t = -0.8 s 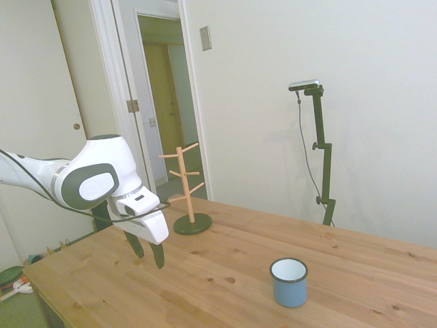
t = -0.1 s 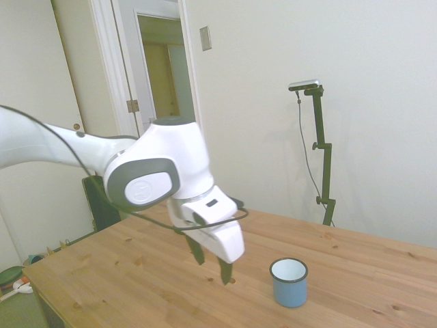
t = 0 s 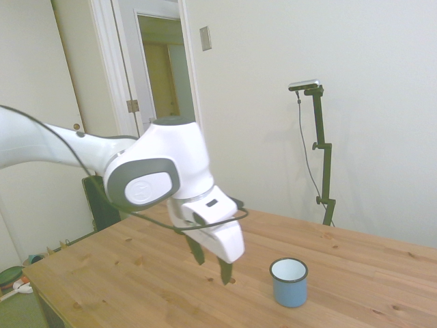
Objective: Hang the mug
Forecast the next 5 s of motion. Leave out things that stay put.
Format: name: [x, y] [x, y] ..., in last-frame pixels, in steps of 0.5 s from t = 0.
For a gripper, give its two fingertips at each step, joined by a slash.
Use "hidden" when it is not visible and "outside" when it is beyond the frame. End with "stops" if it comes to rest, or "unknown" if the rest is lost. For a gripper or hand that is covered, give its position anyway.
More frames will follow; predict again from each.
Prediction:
blue enamel mug: [290, 282] [290, 282] [290, 282] [290, 282] [290, 282] [290, 282] [288, 281] [284, 278] [254, 240] [219, 200] [203, 179]
gripper: [235, 279]/[211, 260] [294, 267]/[268, 250] [313, 278]/[286, 259] [313, 289]/[287, 270] [312, 295]/[286, 277] [310, 298]/[286, 281] [308, 297]/[289, 283] [298, 289]/[297, 289] [272, 246]/[272, 246] [224, 201]/[224, 201] [211, 180]/[211, 180]

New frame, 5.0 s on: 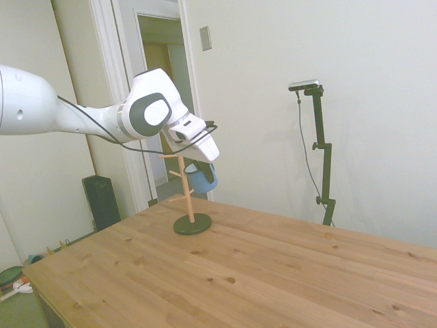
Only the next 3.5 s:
blue enamel mug: [201, 177] [197, 177] [194, 180] [192, 181] [189, 181] [186, 183] [190, 187] [197, 189]
gripper: [211, 179]/[211, 179] [206, 179]/[206, 179] [204, 186]/[204, 186] [202, 181]/[202, 181] [197, 182]/[197, 182] [194, 184]/[194, 184] stops

